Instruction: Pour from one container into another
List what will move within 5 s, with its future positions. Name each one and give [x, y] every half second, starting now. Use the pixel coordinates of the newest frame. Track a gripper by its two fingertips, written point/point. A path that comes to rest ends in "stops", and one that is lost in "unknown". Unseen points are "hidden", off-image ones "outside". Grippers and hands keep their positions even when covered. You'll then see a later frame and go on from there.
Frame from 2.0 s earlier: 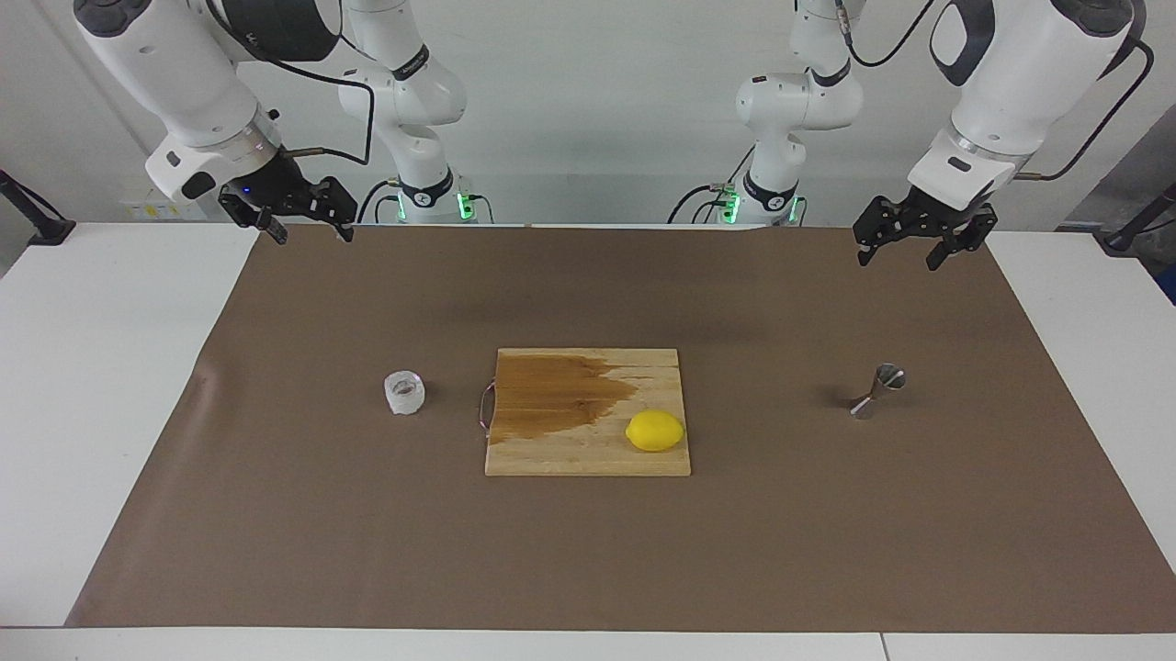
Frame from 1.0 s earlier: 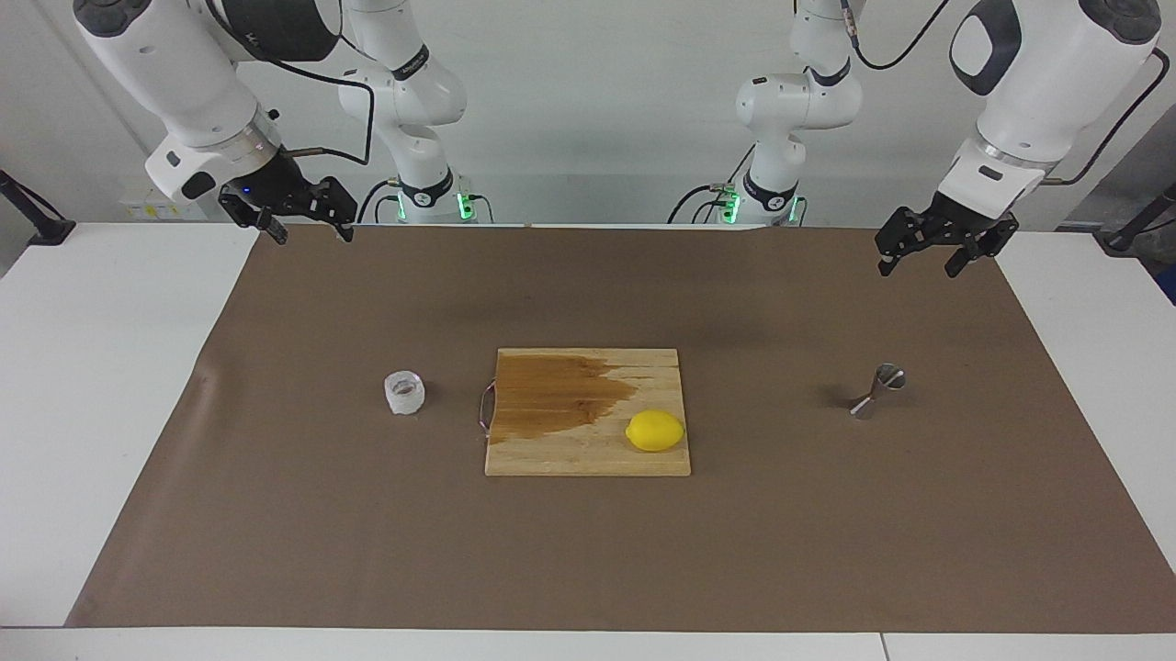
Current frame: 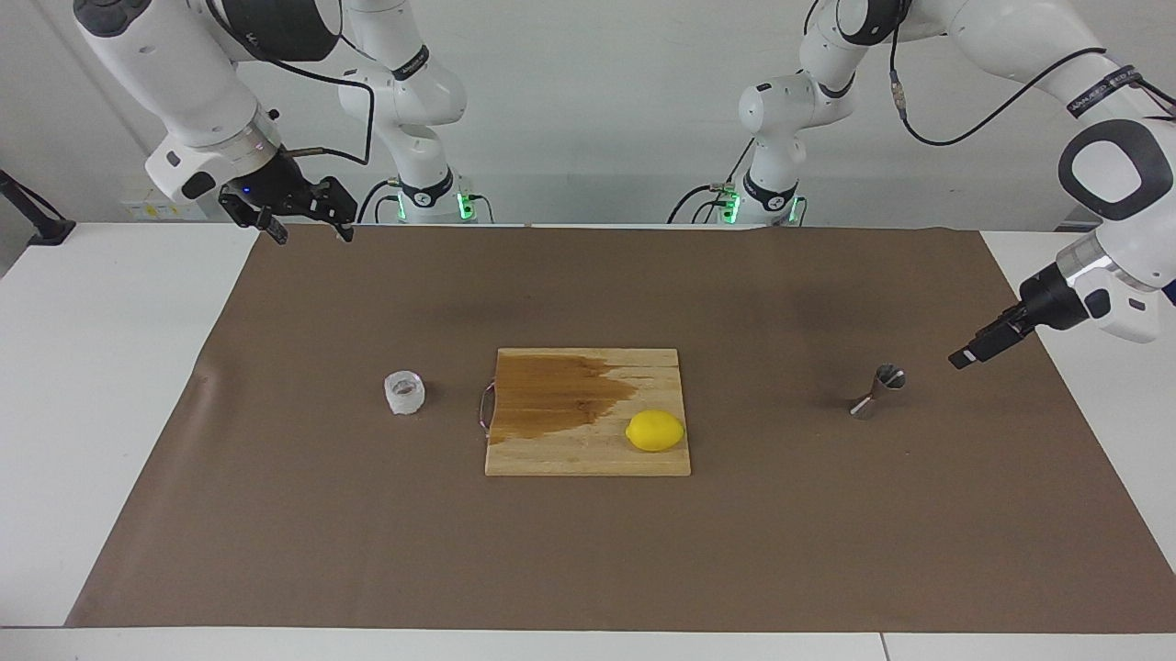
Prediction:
metal jigger: [876, 391] [876, 391] [876, 391] [876, 391] [876, 391] [876, 391] [875, 389] [871, 384] [859, 368] [802, 347] [738, 335]
robot's left gripper: [959, 361]/[983, 339] [962, 411]/[966, 377] [964, 437]/[945, 394] [927, 427]/[903, 384] [896, 414]/[869, 372] [884, 409]/[855, 367] [881, 409]/[856, 375] [869, 400]/[861, 390] [856, 385]/[849, 375] [792, 359]/[787, 349] [730, 348]/[727, 337]

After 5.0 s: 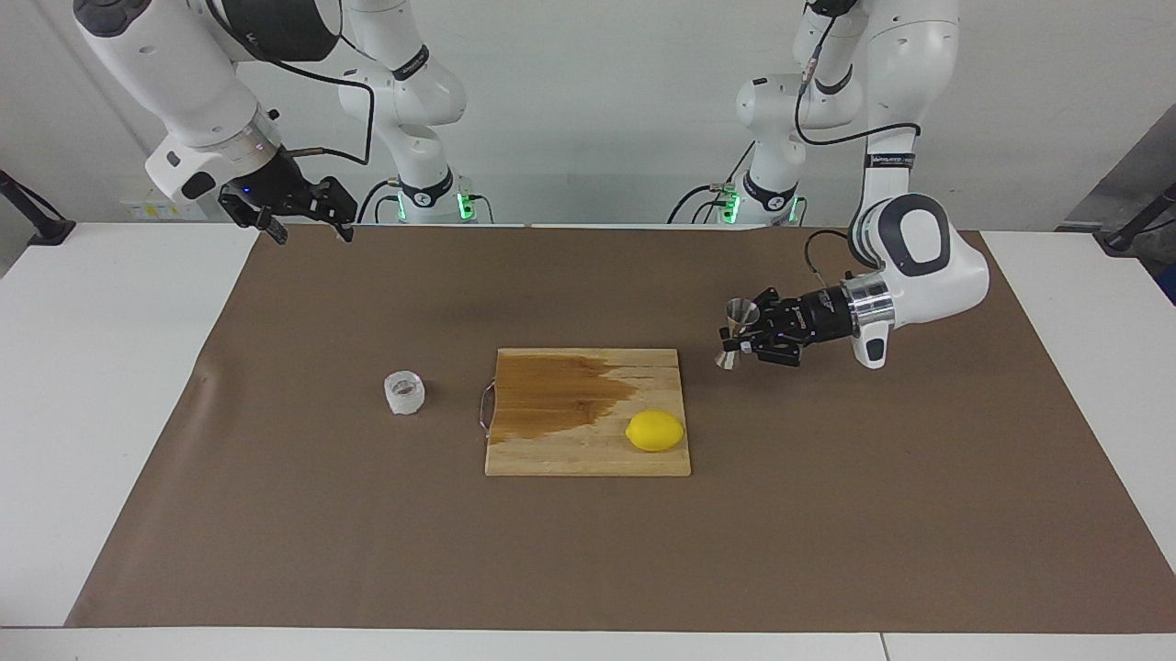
metal jigger: [733, 334] [700, 327] [640, 339] [599, 362] [588, 371] [581, 376] stops
robot's left gripper: [725, 347]/[722, 336] [692, 341]/[689, 330] [631, 355]/[626, 344] [589, 378]/[584, 367] [579, 389]/[575, 378] [574, 391]/[570, 381] [576, 395]/[571, 384] [593, 410]/[578, 371] [599, 403]/[592, 367] [611, 386]/[618, 359] [645, 372]/[674, 358]
robot's right gripper: [285, 238]/[347, 236] [285, 238]/[347, 236] [285, 238]/[347, 236] [285, 238]/[347, 236] [285, 238]/[347, 236] [285, 238]/[347, 236] [285, 238]/[347, 236] [285, 238]/[347, 236] [286, 237]/[348, 234] [291, 241]/[354, 228] [295, 268]/[349, 232]

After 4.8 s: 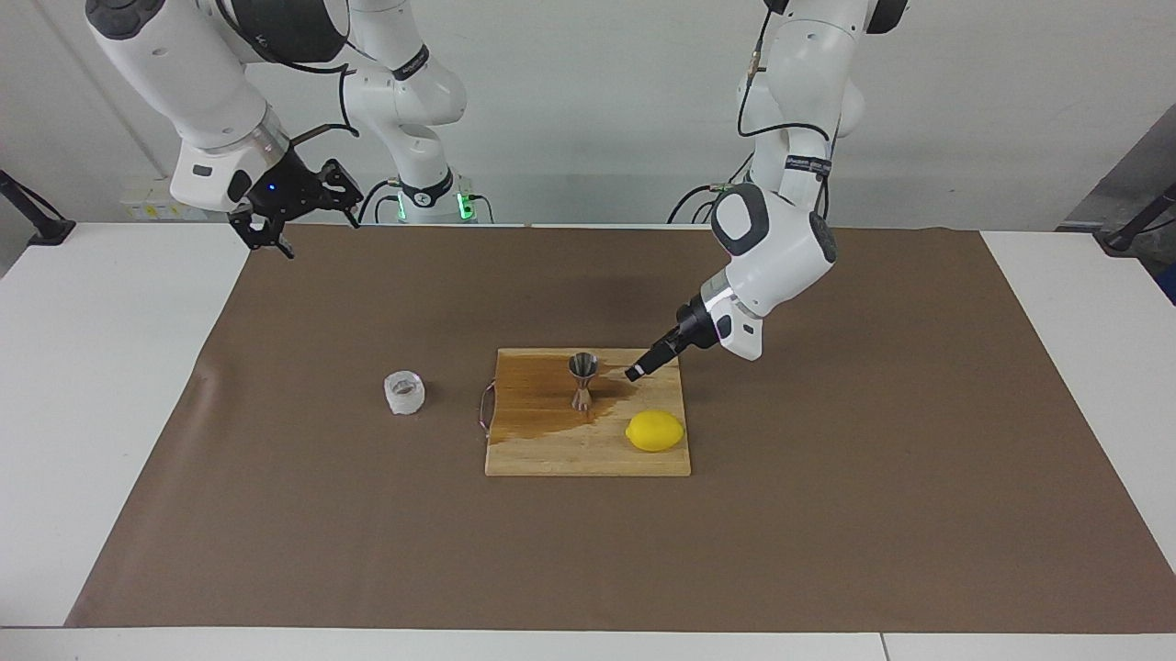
small translucent cup: [404, 391] [404, 391] [404, 391] [404, 391] [404, 391] [404, 391] [406, 389] [441, 377] [494, 356] [530, 350] [553, 346]
robot's left gripper: [630, 377]/[651, 359] [699, 356]/[740, 345] [790, 338]/[840, 336] [863, 290]/[923, 293] [888, 258]/[954, 261] [877, 262]/[941, 266] stops
robot's right gripper: [292, 252]/[352, 225] [310, 301]/[347, 255] [344, 357]/[360, 307] [388, 398]/[394, 353] [396, 416]/[402, 376] [413, 416]/[420, 375] [420, 408]/[424, 387] [461, 399]/[464, 378] [515, 376]/[518, 360] [555, 370]/[558, 353] [561, 370]/[564, 354]

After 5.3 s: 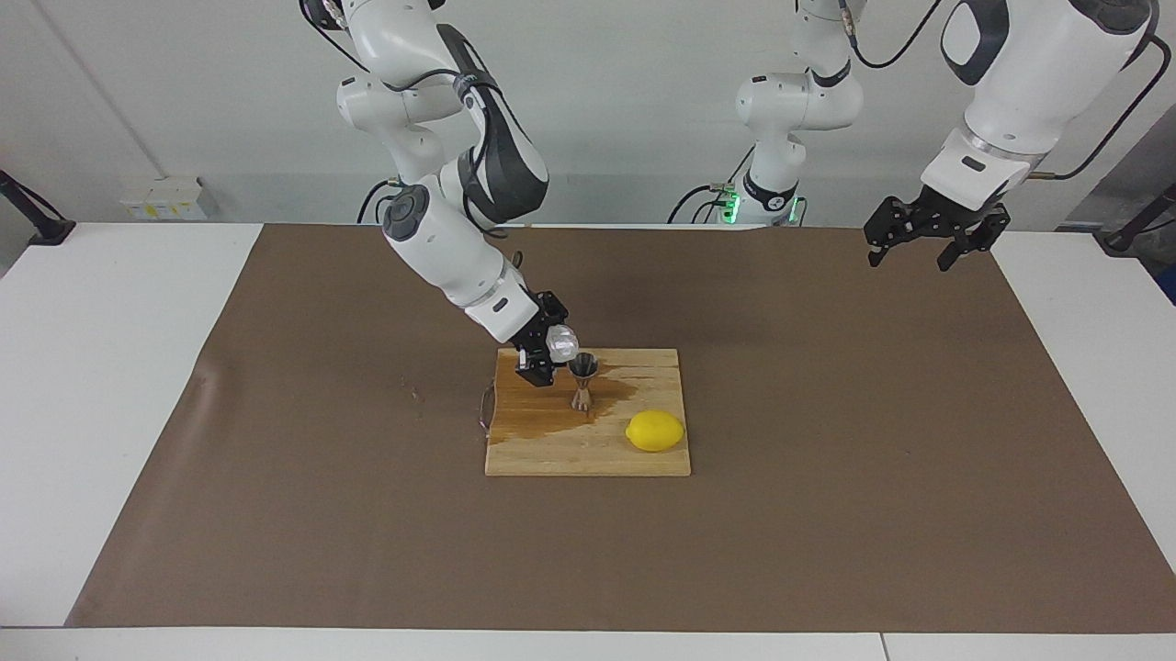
small translucent cup: [559, 345] [562, 343] [568, 342] [564, 343] [564, 344] [564, 345] [564, 345] [568, 347] [547, 355] [512, 366] [466, 370]
robot's right gripper: [564, 371]/[568, 355] [564, 370]/[568, 355] [567, 369]/[570, 354] [563, 371]/[566, 357] [563, 372]/[565, 357] [563, 373]/[565, 358] [562, 374]/[565, 359] [568, 375]/[571, 361] [557, 383]/[560, 368] [523, 395]/[527, 380] [485, 397]/[489, 382]

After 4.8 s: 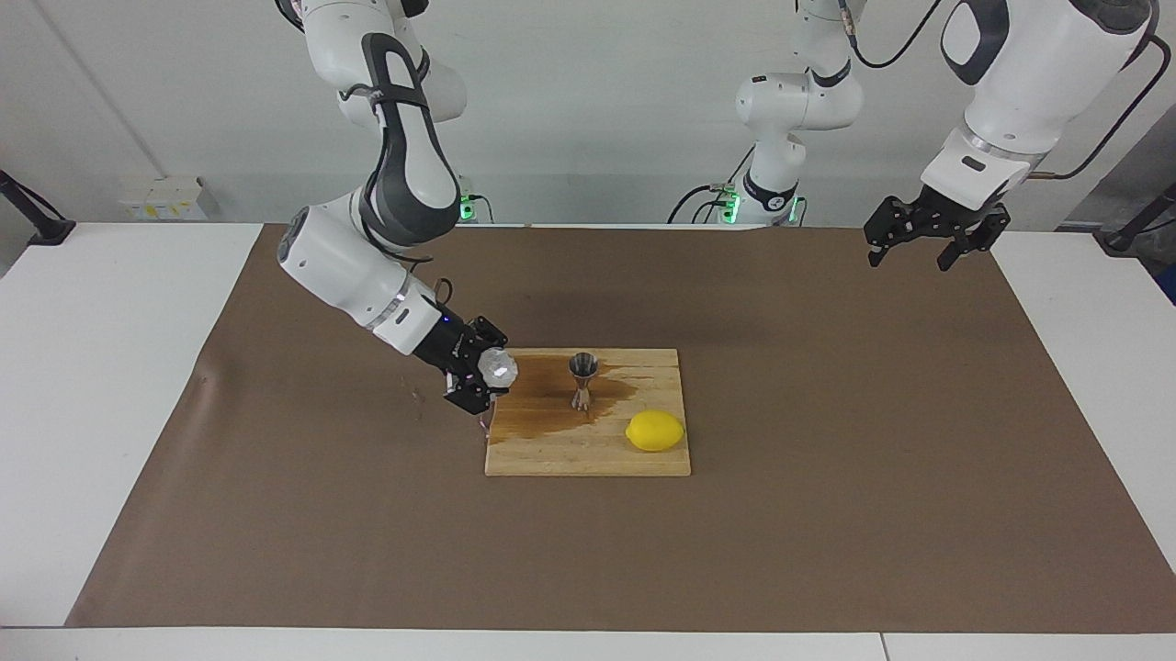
small translucent cup: [496, 371] [436, 369] [423, 375] [413, 382] stops
robot's right gripper: [510, 398]/[514, 383] [456, 395]/[460, 380] [445, 396]/[449, 382] [431, 402]/[435, 390] [439, 397]/[443, 384] [438, 397]/[443, 384] [426, 408]/[436, 372] [375, 394]/[385, 354] [325, 369]/[348, 324] [349, 369]/[384, 328] [375, 344]/[426, 318]

